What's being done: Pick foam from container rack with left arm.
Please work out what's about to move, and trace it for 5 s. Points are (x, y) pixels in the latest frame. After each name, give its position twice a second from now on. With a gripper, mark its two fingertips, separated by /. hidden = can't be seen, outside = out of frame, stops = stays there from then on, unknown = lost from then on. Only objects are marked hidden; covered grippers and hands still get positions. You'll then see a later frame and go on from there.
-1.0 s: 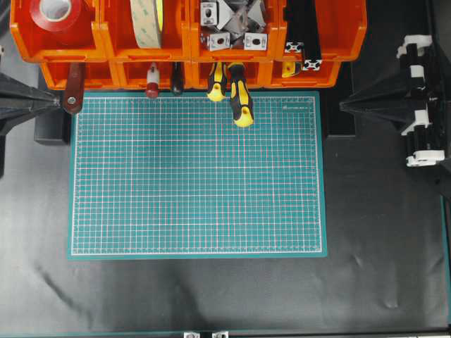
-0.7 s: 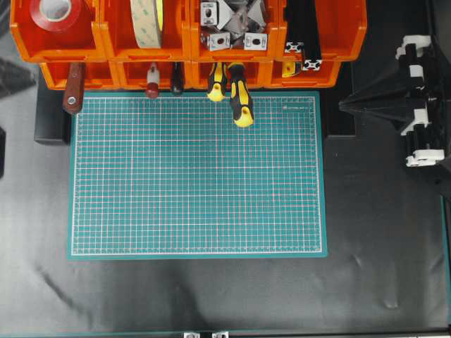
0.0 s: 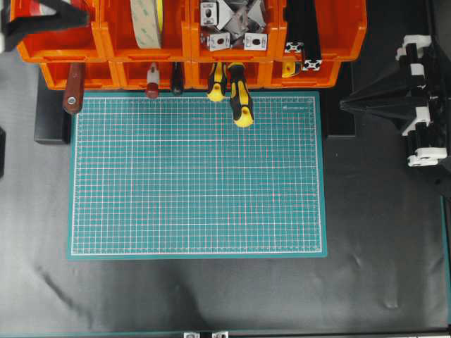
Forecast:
roll of foam tape: (147, 15) (147, 15) (147, 15) (148, 14) (155, 19) (173, 67) (200, 171) (193, 182) (191, 175) (198, 179) (200, 180)
left gripper: (89, 15)/(89, 21) outside outside outside outside (166, 83)/(176, 108) (189, 189)/(195, 214) (190, 201)/(192, 217) (187, 184)/(187, 208) (189, 155)/(187, 213) (169, 171)/(165, 223)
right gripper: (340, 103)/(340, 107) (340, 102)/(340, 106) (342, 102)/(342, 106) (343, 106)/(343, 110) (347, 106)/(347, 110) (363, 99)/(363, 103) (386, 88)/(386, 93) stops

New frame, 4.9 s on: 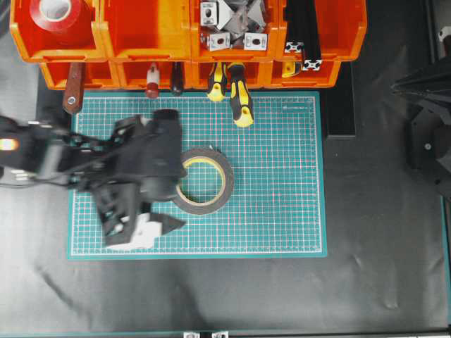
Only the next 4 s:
left gripper: (186, 173)/(185, 223) (111, 165)/(93, 221) (39, 133)/(33, 151) (12, 117)/(11, 120) (16, 115)/(13, 120) (14, 109)/(12, 114) stops
right gripper: (391, 86)/(391, 90) (384, 96)/(384, 100) (381, 103)/(381, 108) (379, 108)/(379, 113) (378, 110)/(378, 115) (377, 111)/(377, 115) (375, 112)/(375, 116) (373, 114)/(373, 118) (371, 115)/(371, 119)

